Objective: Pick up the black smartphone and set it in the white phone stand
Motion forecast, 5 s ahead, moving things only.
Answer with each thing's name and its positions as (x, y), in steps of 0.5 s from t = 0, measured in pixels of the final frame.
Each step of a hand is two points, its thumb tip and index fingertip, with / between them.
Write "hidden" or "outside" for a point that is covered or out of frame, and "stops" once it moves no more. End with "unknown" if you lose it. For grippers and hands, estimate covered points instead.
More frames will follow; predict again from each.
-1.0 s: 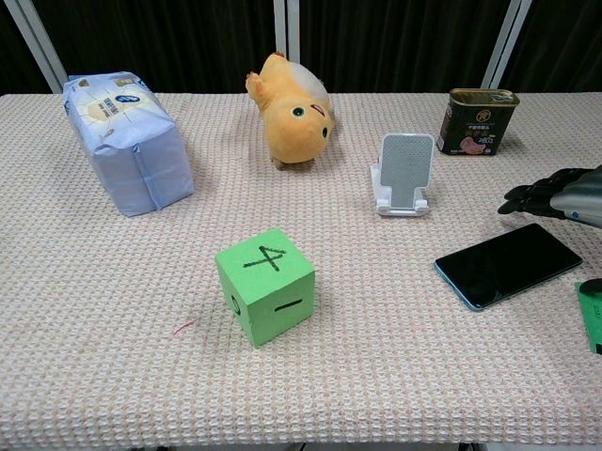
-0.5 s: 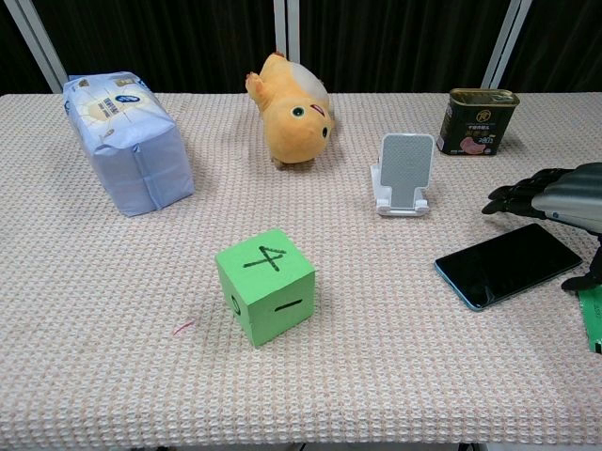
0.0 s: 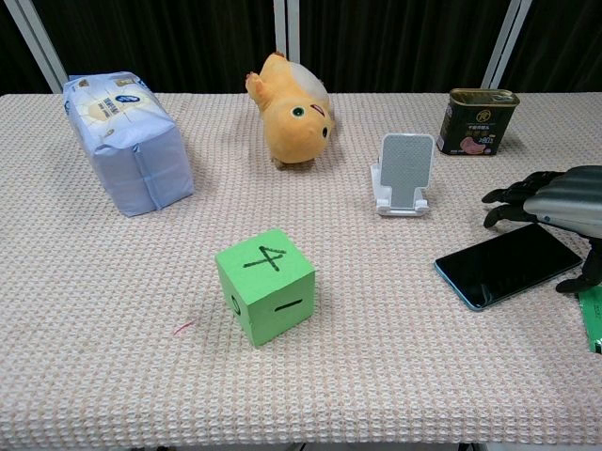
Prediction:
black smartphone: (508, 266) (506, 264) (502, 259) (501, 246) (512, 185) (502, 126) (475, 114) (453, 117) (435, 127) (425, 137) (419, 142)
silver and black robot hand: (557, 288)/(485, 225) (550, 282)/(496, 231) (545, 278)/(495, 226) (542, 267)/(493, 212) (558, 199)/(499, 140) (555, 117)/(477, 84) (527, 93)/(445, 89) (500, 101)/(422, 102) (477, 113)/(403, 113) (466, 123)/(393, 124) (459, 128)/(387, 130)

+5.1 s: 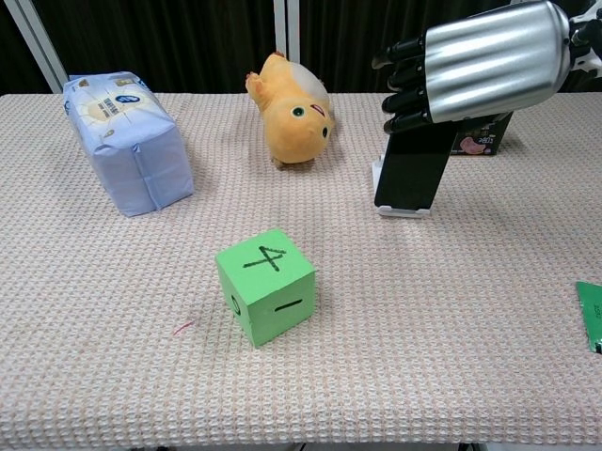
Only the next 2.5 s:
silver and black robot hand: (457, 129)/(386, 131) (462, 126)/(390, 129) (460, 129)/(388, 131) (464, 115)/(368, 121) (474, 98)/(373, 96) outside

